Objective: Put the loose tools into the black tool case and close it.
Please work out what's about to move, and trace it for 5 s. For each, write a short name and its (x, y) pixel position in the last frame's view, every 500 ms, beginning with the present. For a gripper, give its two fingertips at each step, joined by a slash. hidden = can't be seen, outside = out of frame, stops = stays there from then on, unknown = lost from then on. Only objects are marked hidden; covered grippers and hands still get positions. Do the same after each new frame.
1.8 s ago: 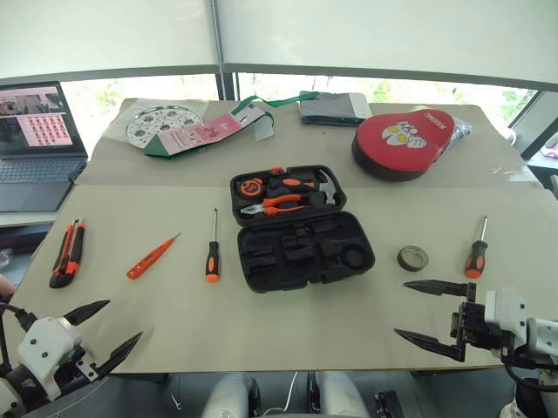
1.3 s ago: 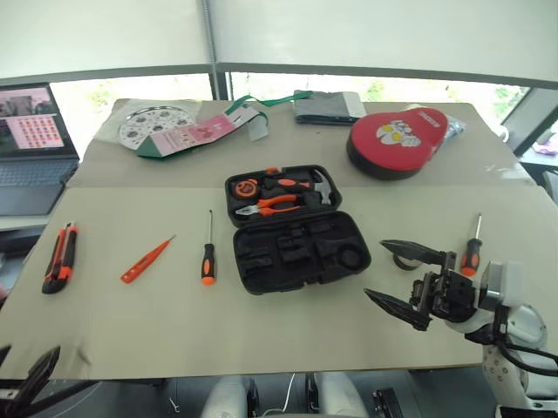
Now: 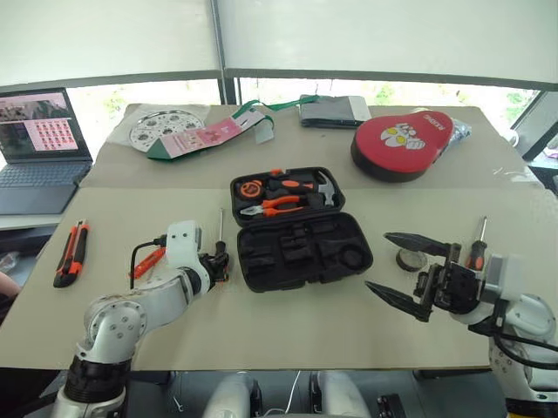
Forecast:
long black and orange screwdriver: (221, 252) (187, 212) (283, 226) (284, 227) (284, 228) (284, 229) (283, 230) (282, 232) (283, 232) (284, 232) (276, 232)
black and orange screwdriver: (478, 252) (480, 253) (476, 250) (478, 251) (481, 252) (483, 252) (480, 252) (480, 252) (480, 252) (481, 251) (429, 202)
orange and black utility knife: (71, 254) (75, 252) (63, 256) (66, 254) (69, 253) (70, 252) (69, 255) (70, 256) (71, 255) (71, 254) (61, 261)
left gripper: (217, 255)/(228, 257) (180, 215)/(194, 220) (272, 224)/(274, 232) (277, 224)/(278, 230) (281, 224)/(283, 229) (282, 222)/(285, 228) (269, 210)/(277, 228) (236, 219)/(247, 256) (236, 227)/(245, 269) (235, 235)/(243, 282) (218, 236)/(231, 280)
right gripper: (384, 235)/(364, 281) (404, 239)/(381, 283) (420, 230)/(395, 264) (414, 236)/(390, 270) (408, 242)/(385, 275) (411, 244)/(387, 276) (446, 246)/(414, 271) (499, 257)/(458, 273) (489, 251)/(463, 266) (480, 246)/(467, 258) (436, 204)/(430, 218)

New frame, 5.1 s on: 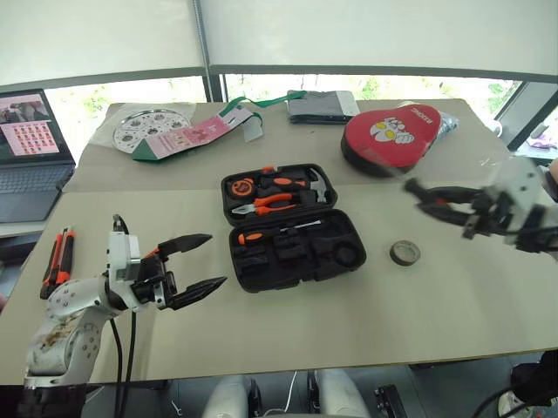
black tool case: (290, 228) (300, 226) (295, 226) (295, 228) (295, 228) (291, 228) (292, 228) (294, 228) (296, 227) (298, 227) (302, 227)
black and orange screwdriver: (412, 186) (310, 233) (319, 230) (313, 234) (313, 235) (310, 237) (310, 237) (311, 236) (312, 236) (313, 237) (317, 236)
orange voltage tester pen: (144, 262) (153, 257) (146, 260) (146, 260) (146, 260) (144, 262) (144, 263) (147, 261) (150, 258) (148, 256) (208, 231)
orange and black utility knife: (58, 263) (66, 255) (60, 259) (60, 259) (60, 259) (57, 263) (57, 262) (61, 259) (65, 256) (68, 255) hidden
roll of black tape: (405, 253) (416, 257) (411, 254) (411, 254) (411, 254) (407, 252) (408, 252) (410, 252) (411, 253) (412, 254) (417, 255)
left gripper: (213, 236)/(228, 278) (202, 246)/(219, 283) (208, 246)/(223, 285) (207, 247)/(223, 286) (205, 246)/(222, 284) (199, 248)/(218, 284) (164, 250)/(190, 279) (134, 252)/(165, 273) (109, 254)/(144, 266) (141, 250)/(156, 258) (206, 226)/(212, 237)
right gripper: (423, 191)/(417, 206) (324, 226)/(324, 234) (330, 223)/(330, 232) (321, 219)/(323, 235) (310, 219)/(311, 225) (305, 229)/(306, 234) (306, 211)/(305, 221) (330, 215)/(326, 245) (358, 227)/(353, 280) (354, 233)/(350, 285) (383, 225)/(370, 273)

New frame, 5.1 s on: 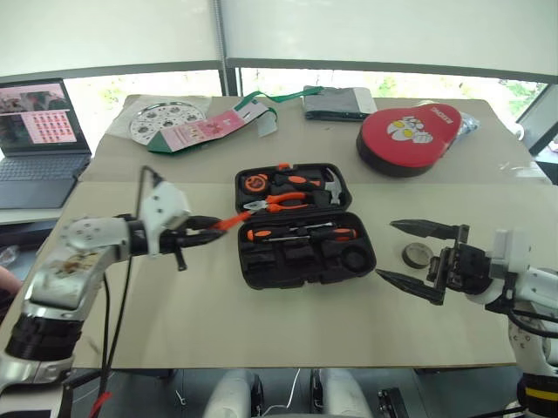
orange voltage tester pen: (223, 225) (263, 241) (282, 247) (280, 248) (277, 248) (277, 249) (272, 249) (277, 249) (280, 248) (271, 250) (269, 251)
left gripper: (221, 220)/(226, 232) (257, 238)/(259, 247) (274, 245)/(275, 253) (277, 241)/(283, 260) (284, 222)/(284, 227) (283, 246)/(283, 250) (272, 251)/(272, 255) (63, 284)/(108, 286) (53, 265)/(79, 259) (51, 256)/(85, 250) (60, 257)/(89, 253)
right gripper: (390, 223)/(375, 270) (388, 223)/(372, 270) (388, 224)/(371, 271) (382, 225)/(365, 273) (378, 225)/(362, 270) (378, 222)/(361, 266) (378, 222)/(362, 266) (369, 227)/(357, 276) (343, 217)/(330, 270) (335, 221)/(324, 274) (336, 227)/(326, 281)

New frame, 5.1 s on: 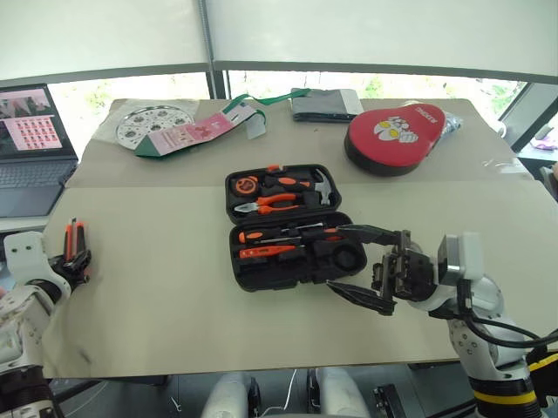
black tool case: (293, 227) (303, 226) (303, 226) (307, 226) (309, 226) (309, 227) (310, 227) (308, 227) stops
long black and orange screwdriver: (276, 232) (285, 231) (285, 231) (288, 231) (290, 231) (291, 231) (291, 232) (289, 231) stops
black and orange screwdriver: (309, 236) (318, 236) (318, 236) (321, 236) (323, 236) (324, 236) (324, 237) (322, 237) stops
orange voltage tester pen: (269, 251) (278, 249) (278, 249) (281, 249) (283, 249) (284, 249) (284, 249) (282, 249) stops
orange and black utility knife: (73, 253) (205, 235) (294, 268) (299, 264) (300, 268) (301, 268) (301, 269) stops
roll of black tape: (407, 253) (416, 256) (417, 255) (420, 257) (422, 258) (422, 258) (422, 259) (421, 257) (419, 256) (420, 256) (389, 256)
left gripper: (63, 258)/(89, 254) (194, 233)/(208, 245) (280, 266)/(283, 280) (284, 260)/(294, 277) (284, 253)/(306, 276) (296, 253)/(296, 257) (302, 258)/(302, 262) (276, 250)/(277, 270) (251, 242)/(253, 277) (230, 236)/(234, 283) (228, 244)/(231, 292)
right gripper: (337, 228)/(326, 282) (378, 232)/(364, 282) (401, 253)/(388, 299) (398, 258)/(385, 304) (394, 255)/(381, 301) (392, 251)/(376, 294) (391, 250)/(375, 292) (401, 246)/(384, 283) (411, 242)/(394, 275) (418, 247)/(403, 272) (388, 252)/(377, 270)

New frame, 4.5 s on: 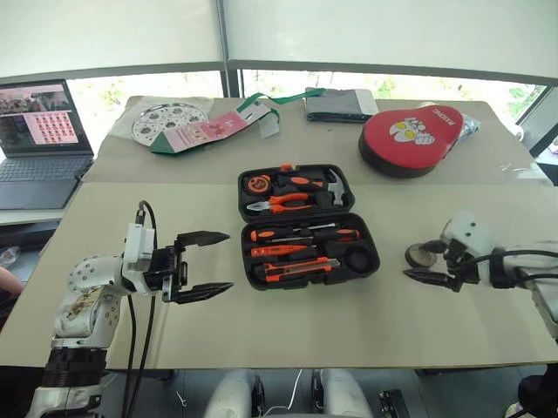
black tool case: (305, 226) (304, 226) (303, 226) (301, 227) (303, 227) (301, 234) (299, 244) (298, 253) (299, 253) (299, 253) (298, 245)
long black and orange screwdriver: (287, 231) (286, 231) (285, 231) (284, 231) (285, 232) (282, 238) (281, 247) (279, 255) stops
black and orange screwdriver: (320, 236) (319, 236) (318, 236) (317, 235) (318, 237) (316, 246) (315, 256) (315, 267) (316, 268) (316, 268) (315, 263)
orange voltage tester pen: (280, 250) (279, 250) (278, 250) (277, 249) (277, 250) (274, 257) (271, 267) (269, 276) (270, 277) (270, 277) (269, 272)
orange and black utility knife: (297, 269) (296, 269) (296, 269) (294, 269) (295, 270) (290, 279) (287, 290) (283, 300) (285, 301) (284, 301) (284, 296)
roll of black tape: (420, 256) (389, 256) (358, 256) (357, 256) (357, 259) (354, 270) (353, 284) (351, 298) (353, 299) (353, 299) (352, 293)
left gripper: (230, 236)/(234, 283) (228, 244)/(231, 292) (225, 253)/(229, 300) (219, 246)/(227, 287) (203, 223)/(216, 240) (217, 225)/(224, 233) (227, 233)/(231, 240) (237, 242)/(239, 246) (219, 221)/(228, 231) (249, 215)/(246, 223) (246, 212)/(244, 220)
right gripper: (418, 247)/(403, 272) (388, 252)/(377, 270) (358, 257)/(351, 267) (360, 249)/(352, 260) (380, 211)/(371, 230) (373, 224)/(366, 234) (368, 235)/(364, 242) (363, 246)/(362, 249) (383, 220)/(373, 231) (353, 216)/(352, 223) (350, 214)/(348, 220)

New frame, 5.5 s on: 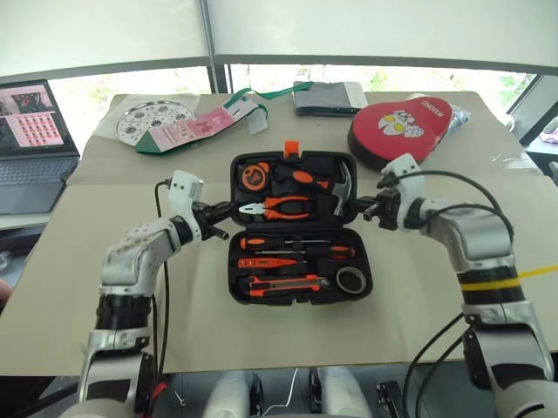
black tool case: (297, 227) (299, 259) (304, 279) (303, 278) (297, 269) (294, 256) (296, 257) (296, 257) (296, 257) (292, 255) (291, 255)
long black and orange screwdriver: (279, 243) (277, 257) hidden hidden hidden hidden hidden hidden hidden hidden hidden
black and orange screwdriver: (314, 253) (312, 264) hidden hidden hidden hidden hidden hidden hidden hidden hidden
orange voltage tester pen: (269, 262) (268, 278) hidden hidden hidden hidden hidden hidden hidden hidden hidden
orange and black utility knife: (284, 285) (283, 300) hidden hidden hidden hidden hidden hidden hidden hidden hidden
roll of black tape: (350, 280) (351, 292) hidden hidden hidden hidden hidden hidden hidden hidden hidden
left gripper: (235, 204)/(239, 209) (220, 237)/(225, 243) (216, 240)/(220, 249) (224, 237)/(225, 243) (230, 252)/(230, 259) (242, 241)/(243, 246) (272, 223)/(273, 227) (295, 238)/(296, 241) (296, 242)/(297, 246) stops
right gripper: (354, 202)/(353, 208) (364, 226)/(359, 232) (390, 276)/(387, 285) (369, 304)/(369, 308) (342, 288)/(341, 293) (348, 270)/(348, 274) (353, 286)/(353, 290) (340, 285)/(340, 288) (332, 280)/(332, 285) (330, 273)/(330, 279) (329, 271)/(329, 276)

